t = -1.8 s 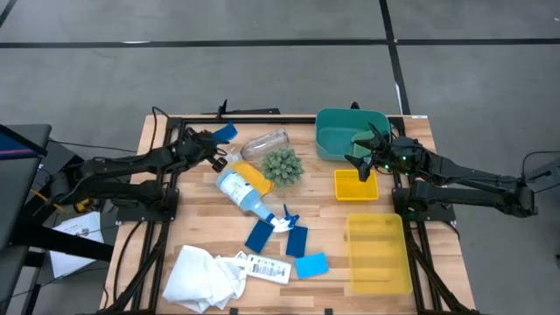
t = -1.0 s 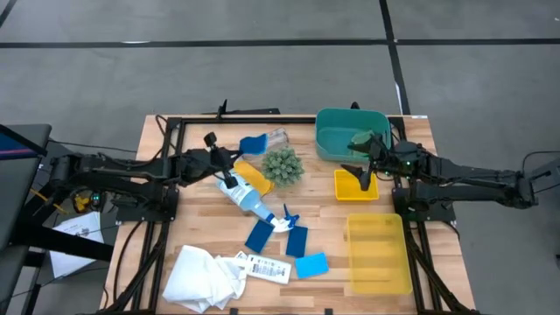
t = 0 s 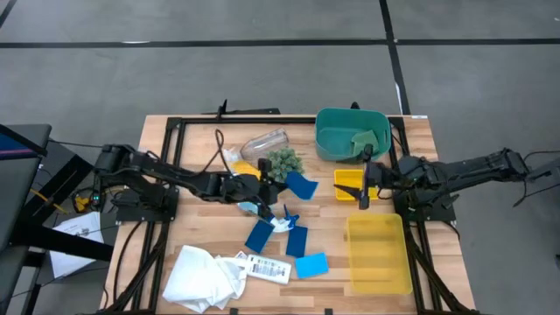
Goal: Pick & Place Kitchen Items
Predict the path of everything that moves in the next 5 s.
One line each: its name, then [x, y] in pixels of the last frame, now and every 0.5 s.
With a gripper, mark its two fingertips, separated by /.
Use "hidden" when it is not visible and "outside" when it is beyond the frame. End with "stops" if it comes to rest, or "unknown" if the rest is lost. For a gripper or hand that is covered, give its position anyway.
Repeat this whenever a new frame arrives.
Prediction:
blue wavy sponge: [301, 185] [307, 174] [308, 164] [307, 161] [306, 159] [307, 160] [307, 160] [306, 159] [320, 153] [339, 160] [350, 167]
robot's left gripper: [288, 186]/[288, 186] [295, 175]/[295, 175] [297, 168]/[297, 168] [292, 162]/[292, 162] [295, 165]/[295, 165] [297, 166]/[297, 166] [295, 165]/[295, 165] [296, 165]/[296, 166] [292, 163]/[295, 169] [277, 157]/[281, 165] [249, 146]/[253, 152]
robot's right gripper: [333, 184]/[336, 163] [335, 178]/[340, 162] [330, 171]/[337, 160] [324, 171]/[329, 160] [319, 168]/[324, 158] [314, 172]/[319, 162] [316, 168]/[318, 164] [318, 163]/[318, 163] [330, 157]/[330, 156] [353, 165]/[353, 165] [360, 172]/[360, 172]

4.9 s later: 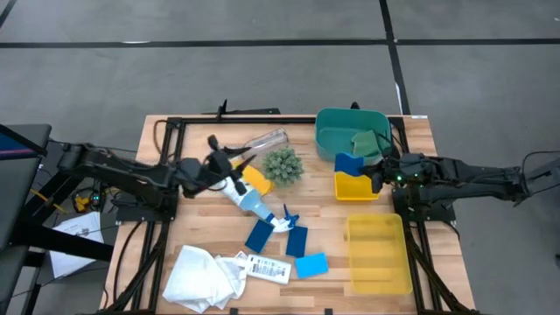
blue wavy sponge: [349, 164] [354, 175] [355, 178] [355, 182] stops
robot's right gripper: [359, 169]/[359, 169] [364, 179]/[364, 179] [366, 182]/[366, 182] [364, 184]/[364, 184] [364, 187]/[364, 186] [364, 189]/[364, 189] [364, 187]/[364, 187] stops

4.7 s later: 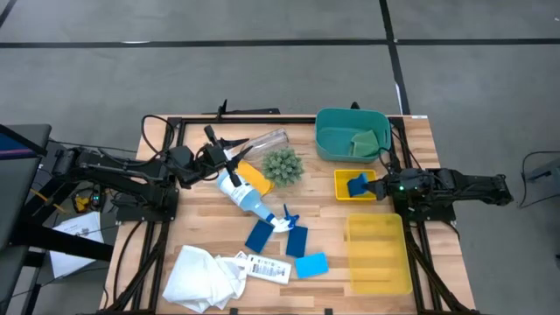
blue wavy sponge: [357, 185] [355, 185] [352, 180] [350, 178] [349, 179] [348, 180] [346, 184] [343, 187] stops
robot's right gripper: [362, 185]/[366, 183] [363, 183]/[364, 183] [361, 179]/[361, 179] [358, 177]/[358, 177] [357, 179]/[357, 179] [357, 179]/[357, 179] [356, 180]/[358, 178] [355, 177]/[359, 174] [351, 188]/[352, 183] [328, 199]/[332, 193] [320, 200]/[325, 196]

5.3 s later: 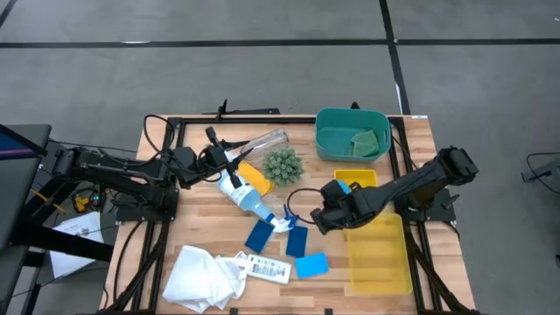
blue wavy sponge: [342, 188] hidden hidden hidden hidden hidden [355, 181] [358, 176] [360, 176] [355, 179] [353, 183]
robot's right gripper: [327, 199]/[327, 199] [325, 197]/[325, 197] [322, 193]/[322, 193] [322, 194]/[322, 194] [328, 192]/[328, 192] [355, 182]/[355, 182] [368, 177]/[368, 177] [372, 173]/[373, 173] [376, 168]/[376, 168] [376, 173]/[376, 173] [367, 185]/[367, 185]

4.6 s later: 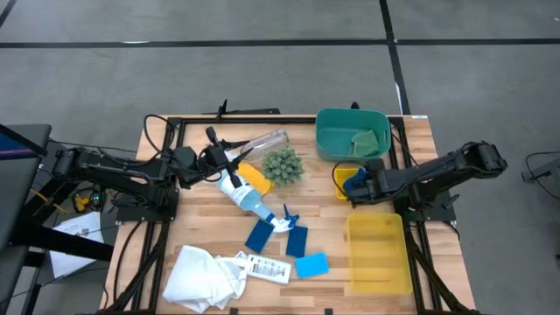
blue wavy sponge: [354, 180] [352, 183] [351, 186] [350, 189] [349, 191] stops
small yellow tray: [356, 184] [354, 185] [352, 187] [351, 188] stops
robot's right gripper: [373, 175]/[373, 175] [366, 183]/[366, 183] [369, 176]/[369, 176] [369, 177]/[369, 177] [367, 191]/[367, 191] [363, 193]/[363, 193] [363, 190]/[363, 190] [367, 189]/[367, 189] [364, 181]/[364, 181] [359, 179]/[359, 179] [357, 185]/[362, 182]

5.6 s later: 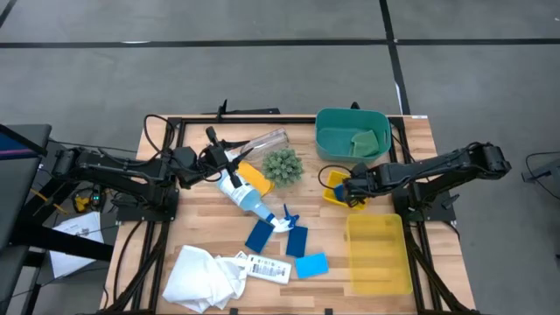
robot's right gripper: [359, 188]/[362, 187] [355, 186]/[355, 186] [352, 186]/[352, 186] [350, 184]/[359, 179] [347, 183]/[354, 178] [350, 181]/[350, 180] [350, 186]/[350, 186] [352, 191]/[353, 191] [350, 194]/[358, 190] [358, 190]/[365, 186] [361, 185]/[368, 180]

